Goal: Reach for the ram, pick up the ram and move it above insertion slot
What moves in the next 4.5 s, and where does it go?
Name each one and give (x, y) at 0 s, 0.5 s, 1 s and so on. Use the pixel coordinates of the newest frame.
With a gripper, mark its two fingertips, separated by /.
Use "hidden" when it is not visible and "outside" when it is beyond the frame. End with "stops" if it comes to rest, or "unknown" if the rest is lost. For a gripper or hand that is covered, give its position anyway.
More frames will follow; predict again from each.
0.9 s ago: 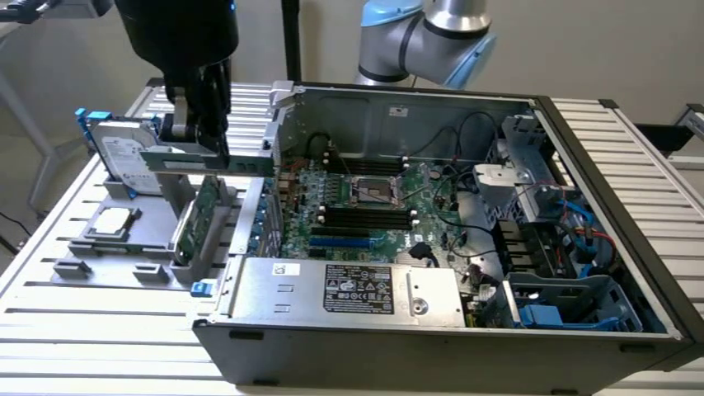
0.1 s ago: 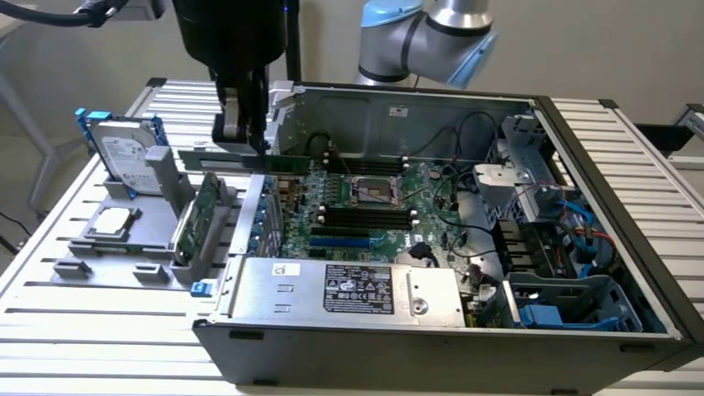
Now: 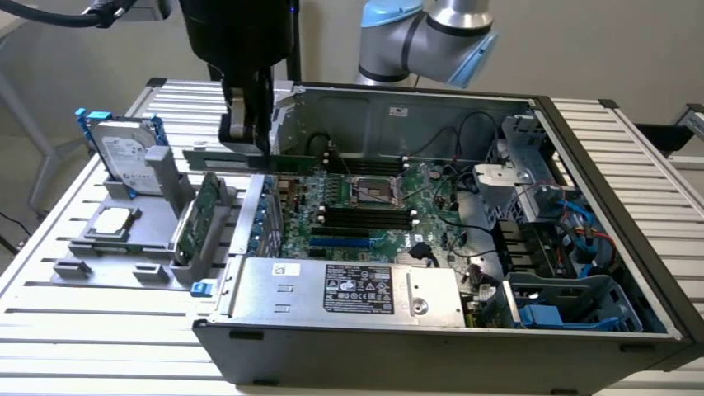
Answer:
green RAM module: (250, 163) (272, 162) (294, 161) (317, 160) (333, 155) (345, 150) (355, 146) (362, 145) (366, 144) (370, 143)
gripper: (261, 161)/(261, 163) (284, 160)/(284, 163) (306, 160)/(306, 162) (328, 158)/(328, 161) (345, 154)/(345, 156) (357, 148)/(358, 150) (365, 144)/(365, 146) (373, 144)/(373, 146) (379, 142)/(379, 144) (381, 142)/(381, 144)

